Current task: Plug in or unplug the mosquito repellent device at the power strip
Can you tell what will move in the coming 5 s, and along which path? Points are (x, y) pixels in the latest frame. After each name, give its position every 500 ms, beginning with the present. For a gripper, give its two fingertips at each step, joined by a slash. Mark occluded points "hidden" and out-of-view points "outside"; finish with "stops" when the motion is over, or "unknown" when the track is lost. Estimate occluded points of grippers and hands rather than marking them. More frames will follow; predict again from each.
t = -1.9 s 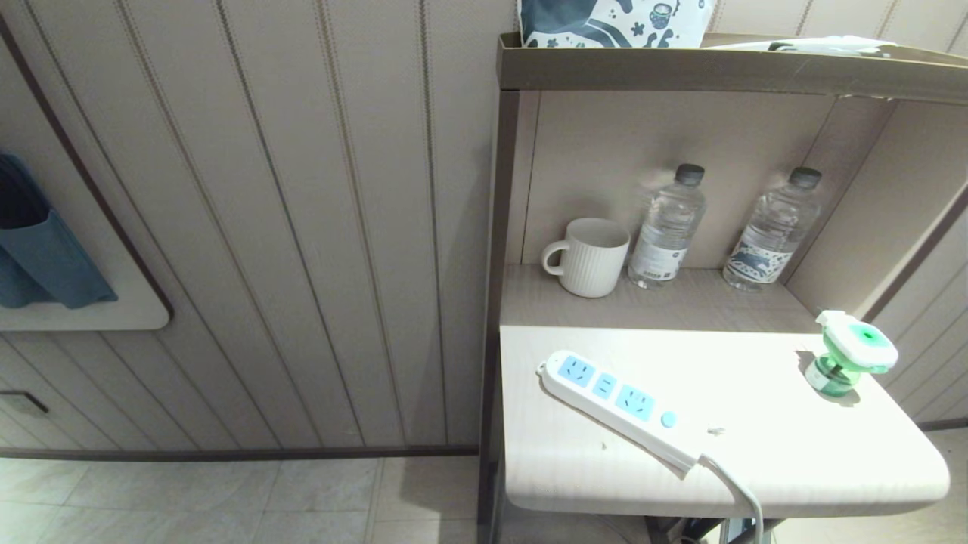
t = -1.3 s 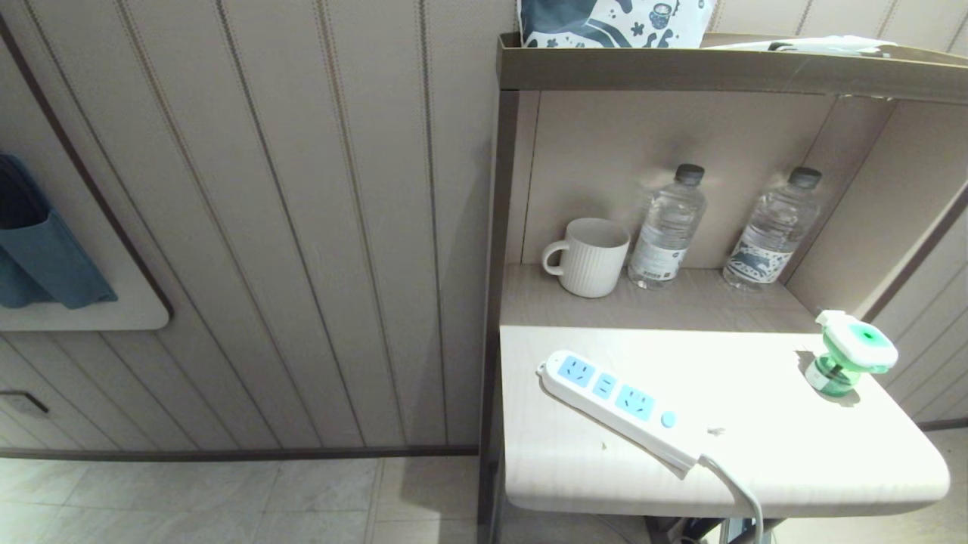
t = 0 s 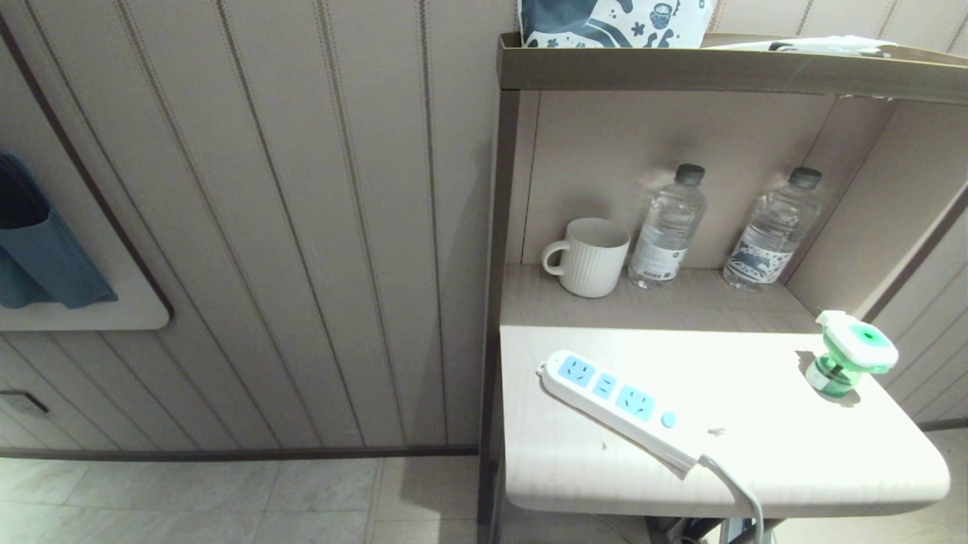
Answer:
robot's right gripper: outside outside (932, 389)/outside (908, 373)/outside (890, 359)/outside (875, 366)/outside (832, 351)/(934, 365) (800, 335)/(897, 339) (787, 338)/(881, 341) (785, 330)/(878, 333) (778, 332)/(866, 335)

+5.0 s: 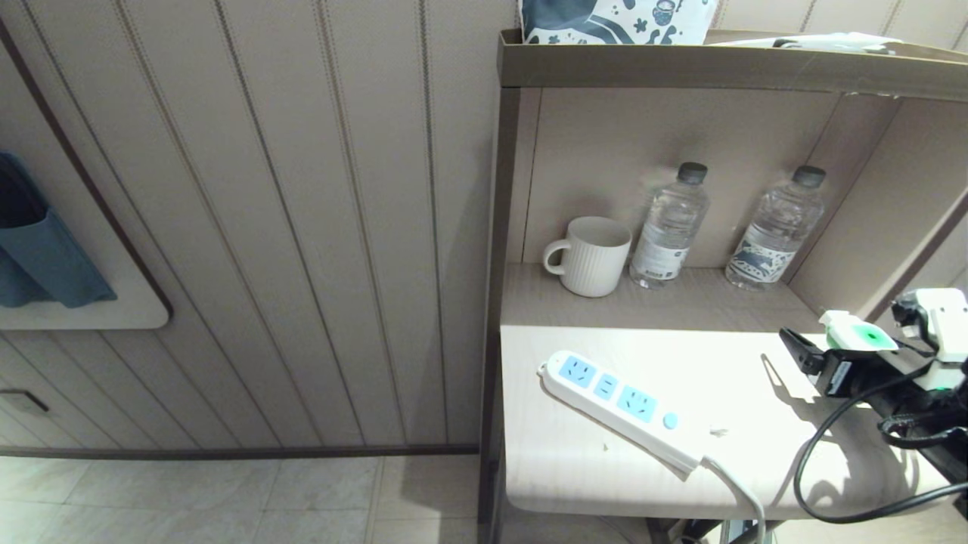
green and white mosquito repellent device: (849, 355) (849, 355) (847, 354) (843, 350) (842, 349) (869, 338) (941, 307) hidden (921, 376) (856, 393) (812, 404)
robot's right gripper: (778, 332)/(866, 335) (780, 329)/(868, 335) (779, 322)/(866, 328) (788, 321)/(854, 325) (798, 323)/(845, 327) (818, 310)/(868, 313) (893, 256)/(945, 264) (950, 300)/outside (833, 355)/(878, 346) (764, 384)/(816, 383) (692, 398)/(751, 410)

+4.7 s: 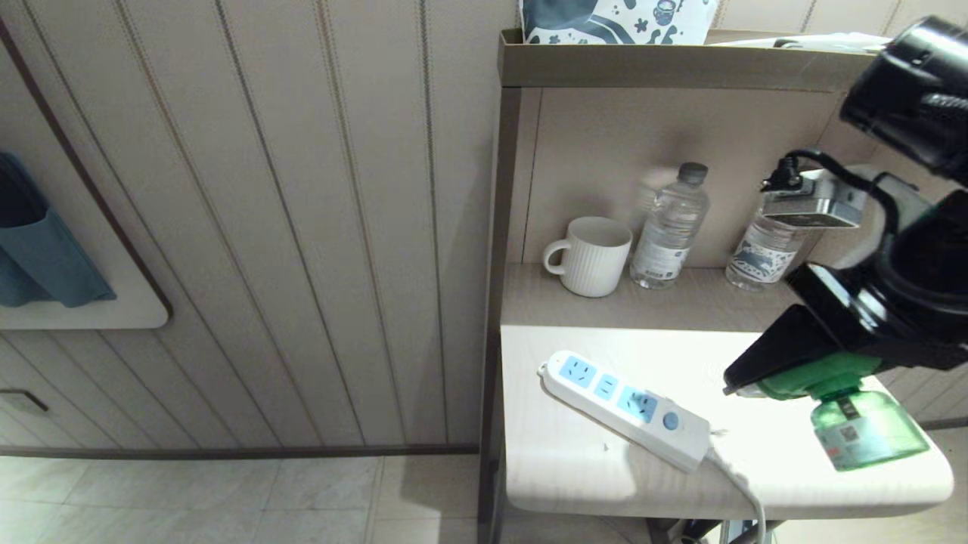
green and white mosquito repellent device: (835, 399) (800, 407) (772, 415) (788, 425) (794, 423) (777, 427) (760, 430) (727, 456) (693, 492) (667, 494) (644, 484)
white power strip with blue sockets: (625, 410) (625, 410) (625, 410) (624, 411) (611, 434) (600, 456) (590, 478) stops
robot's right gripper: (735, 389)/(789, 395) (689, 404)/(749, 415) (686, 406)/(750, 423) (697, 414)/(762, 431) (701, 411)/(766, 428) (690, 418)/(755, 434) (678, 423)/(742, 439) (655, 443)/(716, 460) (633, 483)/(691, 500) (622, 500)/(676, 515) (606, 468)/(655, 486)

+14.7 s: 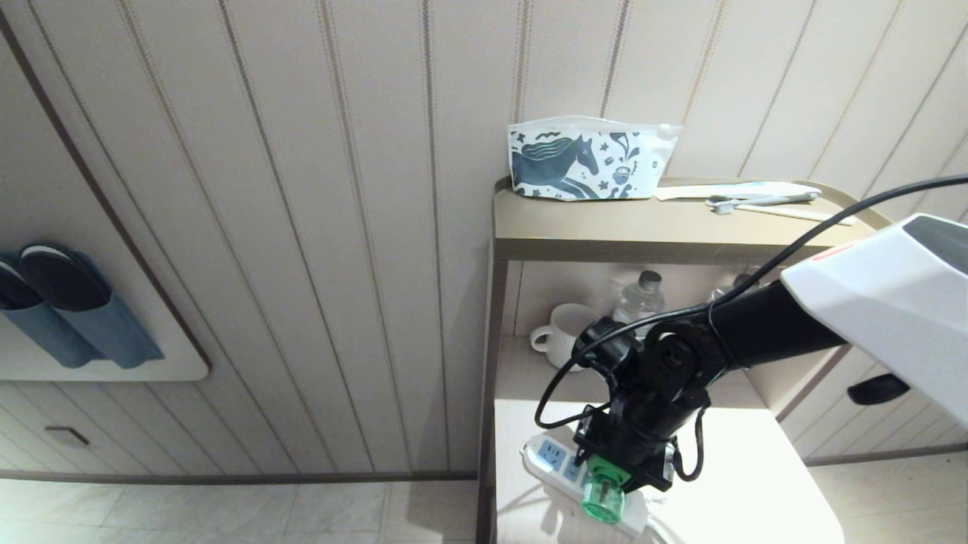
green and white mosquito repellent device: (602, 487) (606, 487) (609, 487) (613, 487) (625, 496) (637, 505) (644, 519) (636, 528) (621, 517) (617, 515) (610, 508)
robot's right gripper: (579, 467)/(621, 490) (578, 474)/(620, 497) (582, 473)/(624, 496) (585, 466)/(629, 489) (598, 492)/(645, 514) (608, 492)/(658, 513) (606, 489)/(655, 504) (599, 508)/(648, 520) (584, 489)/(631, 502) (584, 492)/(630, 506) (579, 485)/(624, 498)

